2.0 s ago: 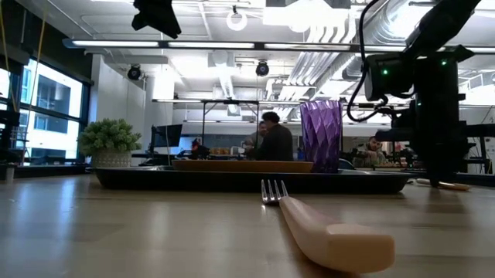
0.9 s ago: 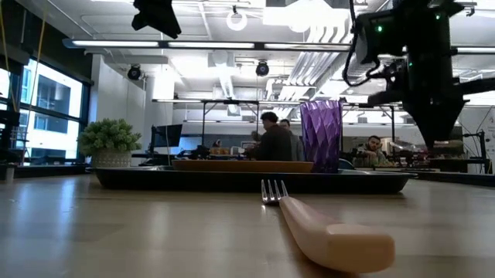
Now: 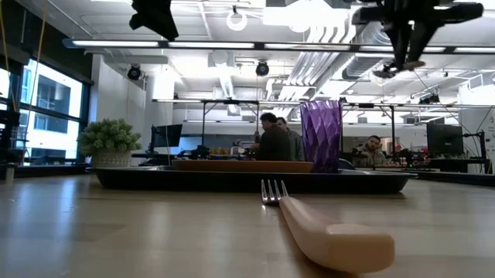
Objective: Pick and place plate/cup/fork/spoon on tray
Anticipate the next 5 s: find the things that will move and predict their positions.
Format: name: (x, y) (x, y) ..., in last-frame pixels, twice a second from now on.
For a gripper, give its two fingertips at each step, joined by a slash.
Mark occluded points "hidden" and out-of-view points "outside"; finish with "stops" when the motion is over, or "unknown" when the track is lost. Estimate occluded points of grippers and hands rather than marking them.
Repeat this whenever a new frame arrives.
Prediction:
spoon with peach handle: (406, 67) (379, 50) (341, 38) (318, 22) (304, 20) (288, 21) (275, 35) (254, 45) (240, 42) (237, 39) (237, 37)
robot's left gripper: (174, 41)/(177, 38) (174, 41)/(177, 38) (167, 45)/(171, 42) (167, 45)/(171, 42) (166, 46)/(170, 44) (172, 48)/(177, 43) (172, 49)/(184, 40) (179, 36)/(190, 23) (207, 32)/(218, 17) (227, 44)/(238, 30) (235, 44)/(246, 30)
robot's right gripper: (401, 70)/(405, 70) (377, 52)/(381, 52) (340, 37)/(343, 38) (311, 20)/(313, 23) (310, 13)/(312, 16) (289, 19)/(291, 21) (278, 35)/(280, 37) (251, 45)/(253, 47) (238, 40)/(240, 43) (237, 39)/(239, 41) (236, 36)/(238, 39)

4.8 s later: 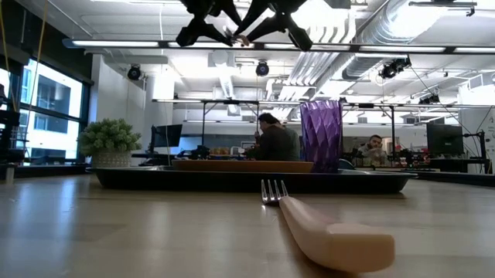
spoon with peach handle: (237, 38) (237, 36) (235, 35) (236, 36) (229, 43) (214, 44) (192, 38) (181, 47) (168, 78) (150, 105) (154, 130)
robot's left gripper: (234, 45)/(244, 31) (236, 53)/(247, 39) (239, 48)/(245, 42) (241, 45)/(244, 41) (239, 47)/(240, 46) (227, 41)/(228, 41) (206, 31)/(206, 31) (194, 42)/(194, 42) (187, 73)/(187, 73) (171, 102)/(171, 102) (171, 139)/(171, 139)
robot's right gripper: (236, 37)/(238, 39) (235, 35)/(237, 38) (236, 35)/(238, 38) (235, 34)/(238, 39) (234, 33)/(239, 39) (238, 22)/(242, 29) outside outside outside stops

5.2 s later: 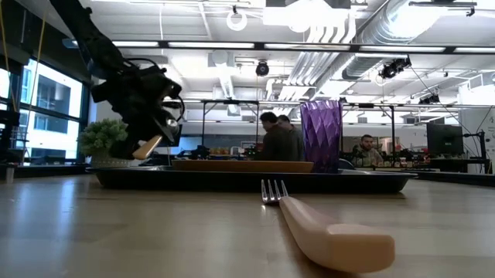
spoon with peach handle: (156, 141) (154, 149) (162, 141) (156, 138) (152, 148) (146, 161) (148, 164) (149, 167) stops
robot's left gripper: (171, 144)/(171, 144) (168, 156)/(168, 156) (175, 146)/(175, 146) (169, 143)/(169, 143) (165, 155)/(165, 155) (160, 169)/(160, 169) (159, 172)/(159, 171) (158, 173)/(162, 170) (158, 172)/(162, 169) (164, 152)/(168, 149) (154, 155)/(158, 153)

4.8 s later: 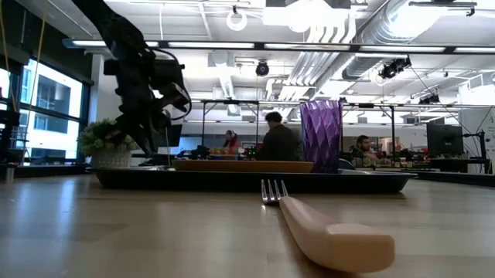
spoon with peach handle: (150, 169) (150, 169) (150, 169) (150, 169) (150, 169) (150, 169) (150, 165) (149, 162) (147, 161) (141, 161) (138, 164)
robot's left gripper: (150, 154)/(154, 152) (153, 161)/(158, 159) (147, 164)/(156, 161) (145, 166)/(157, 162) (142, 180)/(155, 177) (141, 184)/(150, 182) (145, 184)/(149, 183) (138, 172)/(143, 172) (143, 158)/(146, 157) (135, 161)/(136, 161) (128, 164)/(129, 164)

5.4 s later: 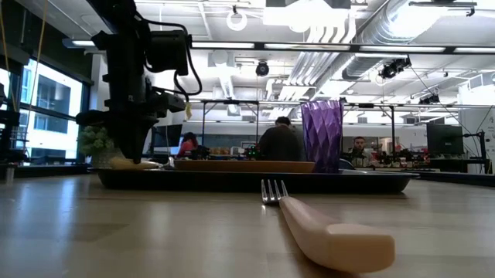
robot's left gripper: (134, 163)/(135, 163) (136, 158)/(137, 158) (132, 160)/(133, 160) (141, 148)/(142, 148) (143, 155)/(144, 156) (134, 162)/(135, 162) (141, 160)/(142, 161) (140, 161)/(143, 162) (169, 154)/(172, 155) (185, 149)/(187, 149) (182, 159)/(184, 159)

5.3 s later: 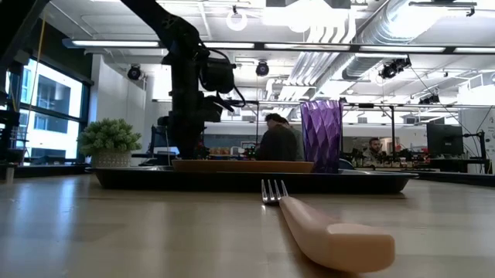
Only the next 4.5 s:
robot's left gripper: (186, 159)/(188, 159) (187, 162)/(189, 162) (184, 171)/(186, 171) (184, 171)/(186, 171) (183, 171)/(185, 171) (177, 170)/(179, 171) (183, 175)/(185, 176) (176, 175)/(178, 176) (165, 174)/(168, 175) (158, 172)/(160, 173)

